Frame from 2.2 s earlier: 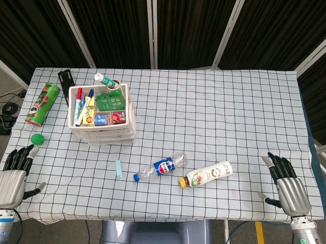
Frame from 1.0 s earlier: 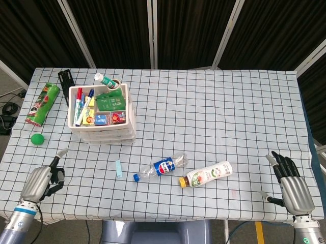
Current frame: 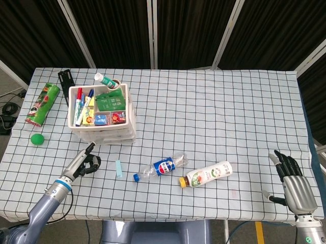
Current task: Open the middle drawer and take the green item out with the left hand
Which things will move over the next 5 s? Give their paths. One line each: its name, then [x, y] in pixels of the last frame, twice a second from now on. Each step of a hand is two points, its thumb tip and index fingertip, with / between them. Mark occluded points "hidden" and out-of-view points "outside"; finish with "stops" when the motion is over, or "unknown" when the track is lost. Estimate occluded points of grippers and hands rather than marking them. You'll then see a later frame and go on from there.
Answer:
clear plastic middle drawer: [104, 125] [104, 125] [104, 125] [105, 125] [106, 126] [106, 127] [106, 128] [106, 128] [106, 128] [106, 132] [106, 138]
small green packet: hidden hidden hidden hidden hidden [105, 131] [105, 131] [105, 131] [105, 131] [106, 134] [107, 141]
left robot hand: [96, 159]/[98, 141] [101, 155]/[102, 138] [103, 153]/[105, 137] [106, 151]/[108, 136] [106, 152]/[110, 137] [105, 155]/[110, 141] [100, 157]/[106, 142] [92, 152]/[99, 138] [88, 148]/[96, 135] [87, 148]/[96, 138] [88, 156]/[98, 148]

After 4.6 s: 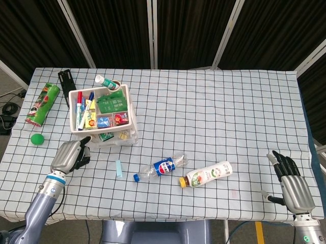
clear plastic middle drawer: [106, 133] [105, 140] [105, 144] [105, 147] stops
small green packet: [106, 135] [107, 143] [107, 148] [108, 151] stops
left robot hand: [87, 148]/[96, 139] [89, 158]/[98, 150] [87, 164]/[99, 157] [88, 168]/[100, 162] [87, 168]/[99, 162] [82, 168]/[96, 159] [85, 160]/[95, 143] [91, 160]/[102, 137] [95, 158]/[106, 139] [97, 157]/[108, 141] [99, 158]/[111, 143]

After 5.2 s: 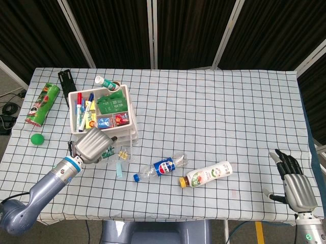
small green packet: [106, 152] [106, 152] [106, 152] [105, 153] [105, 154] [105, 154] [105, 152] [105, 149] [96, 147] [73, 148] [57, 158]
left robot hand: [101, 159]/[113, 144] [100, 158]/[113, 144] [100, 158]/[112, 146] [100, 159]/[111, 148] [100, 159]/[110, 149] [101, 159]/[110, 149] [100, 157]/[109, 148] [99, 155]/[108, 145] [89, 152]/[98, 143] [65, 154]/[73, 144] [50, 163]/[58, 153]

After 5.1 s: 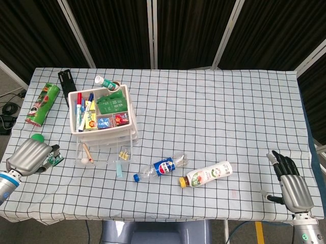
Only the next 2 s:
small green packet: [55, 159] [60, 164] [64, 166] [69, 165] [69, 165]
left robot hand: [49, 165]/[56, 155] [54, 169]/[61, 160] [57, 173]/[64, 161] [58, 171]/[63, 157] [56, 168]/[61, 150]

